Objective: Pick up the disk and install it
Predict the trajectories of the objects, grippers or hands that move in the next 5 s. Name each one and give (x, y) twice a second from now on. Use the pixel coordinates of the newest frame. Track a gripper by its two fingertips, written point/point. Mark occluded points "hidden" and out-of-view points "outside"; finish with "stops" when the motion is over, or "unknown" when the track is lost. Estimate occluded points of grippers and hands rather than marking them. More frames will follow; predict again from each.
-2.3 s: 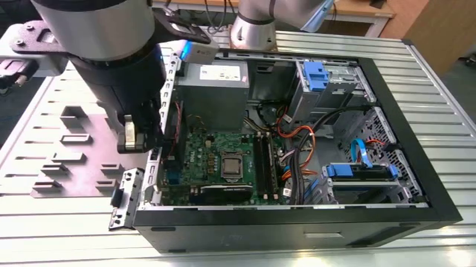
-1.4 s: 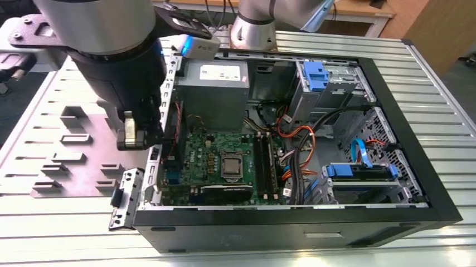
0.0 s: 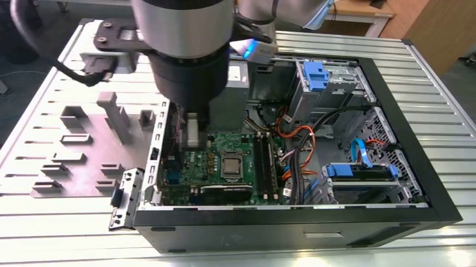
gripper: (202, 139)/(202, 144) (208, 139)/(208, 144) (208, 139)/(208, 144) (208, 139)/(208, 144) (213, 139)/(213, 144) (221, 139)/(221, 144) (230, 139)/(230, 144) (236, 139)/(236, 144) (236, 139)/(237, 144) (240, 139)/(240, 144) (240, 139)/(241, 144)

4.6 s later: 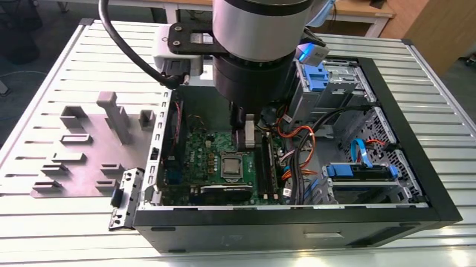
gripper: (240, 139)/(240, 144) (240, 139)/(241, 144) (240, 139)/(241, 144) (242, 139)/(242, 144) (248, 139)/(249, 144) (257, 139)/(258, 144) (267, 139)/(268, 144) (276, 139)/(277, 144) (287, 139)/(288, 144) (296, 139)/(297, 144) (303, 139)/(304, 144)

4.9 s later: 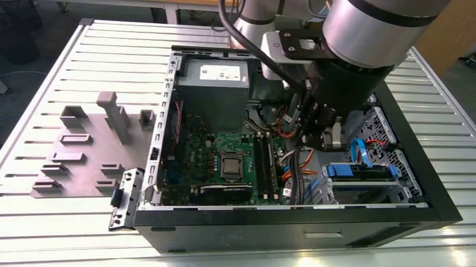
gripper: (302, 139)/(303, 144) (307, 139)/(309, 144) (315, 139)/(316, 144) (322, 139)/(324, 144) (330, 139)/(332, 144) (338, 139)/(340, 144) (345, 140)/(347, 144) (351, 140)/(352, 145) (355, 140)/(357, 145) (361, 140)/(363, 145) (366, 140)/(368, 145)

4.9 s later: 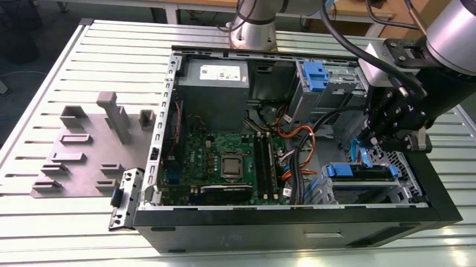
gripper: (365, 140)/(367, 145) (368, 140)/(370, 145) (368, 140)/(370, 145) (370, 140)/(372, 145) (373, 140)/(375, 145) (373, 140)/(375, 145) (372, 138)/(376, 147) (370, 133)/(378, 152) (369, 130)/(380, 154) (371, 127)/(382, 152) (372, 127)/(384, 151)

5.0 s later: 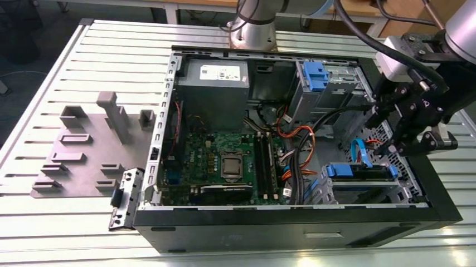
gripper: (372, 127)/(384, 151) (376, 127)/(388, 151) (380, 127)/(391, 151) (383, 127)/(394, 152) (383, 129)/(394, 153) (384, 129)/(395, 153) (384, 129)/(395, 153) (385, 132)/(394, 151) (387, 139)/(390, 145) stops

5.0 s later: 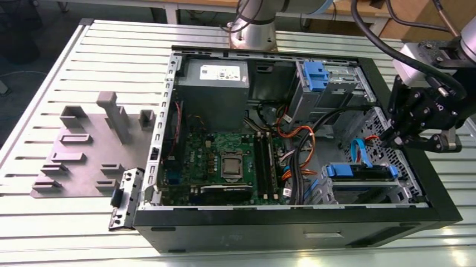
gripper: (388, 140)/(390, 144) (387, 140)/(388, 144) (384, 141)/(386, 144) (384, 141)/(386, 144) (385, 142)/(386, 145) (385, 143)/(387, 146) (386, 144)/(387, 147) (386, 144)/(387, 147) (386, 145)/(388, 148) (387, 147)/(388, 150) (387, 150)/(389, 154)

